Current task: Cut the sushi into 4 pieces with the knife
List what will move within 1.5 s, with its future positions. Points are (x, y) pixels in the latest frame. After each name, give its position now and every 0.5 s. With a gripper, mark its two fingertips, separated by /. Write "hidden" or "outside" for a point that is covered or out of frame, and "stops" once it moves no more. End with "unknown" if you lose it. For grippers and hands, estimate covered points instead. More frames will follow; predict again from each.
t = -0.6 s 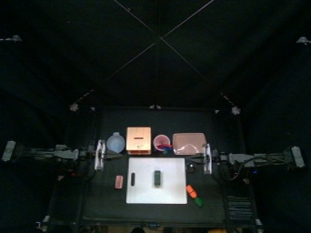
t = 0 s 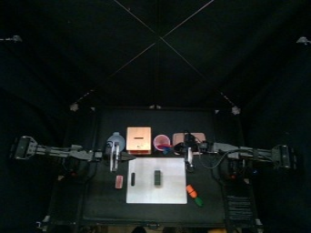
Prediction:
robot's right gripper: (171, 148)/(171, 148) (169, 150)/(171, 139) (169, 147)/(171, 137) (168, 145)/(170, 135)

